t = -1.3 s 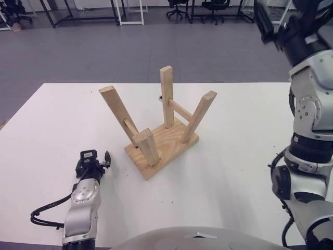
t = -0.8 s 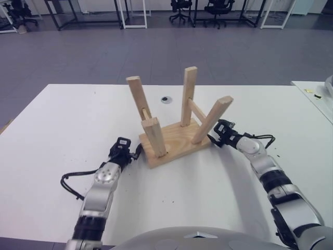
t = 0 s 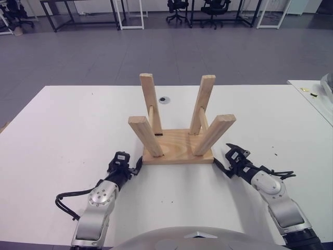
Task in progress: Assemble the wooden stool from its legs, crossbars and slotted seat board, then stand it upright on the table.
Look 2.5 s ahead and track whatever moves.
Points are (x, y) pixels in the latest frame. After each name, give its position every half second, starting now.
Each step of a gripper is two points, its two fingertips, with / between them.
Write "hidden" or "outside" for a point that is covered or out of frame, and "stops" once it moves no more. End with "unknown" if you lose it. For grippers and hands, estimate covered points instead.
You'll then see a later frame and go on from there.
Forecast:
wooden stool: (180, 127) (174, 121) (169, 129) (169, 129) (174, 130) (187, 114)
left gripper: (142, 156)/(124, 154) (134, 133)/(115, 125) (134, 121)/(114, 112) (127, 158)/(119, 145) (139, 153)/(134, 143) (126, 103)/(125, 108)
right gripper: (213, 157)/(226, 144) (217, 150)/(228, 132) (214, 146)/(226, 127) (204, 163)/(211, 143) (205, 158)/(211, 148) (243, 113)/(245, 116)

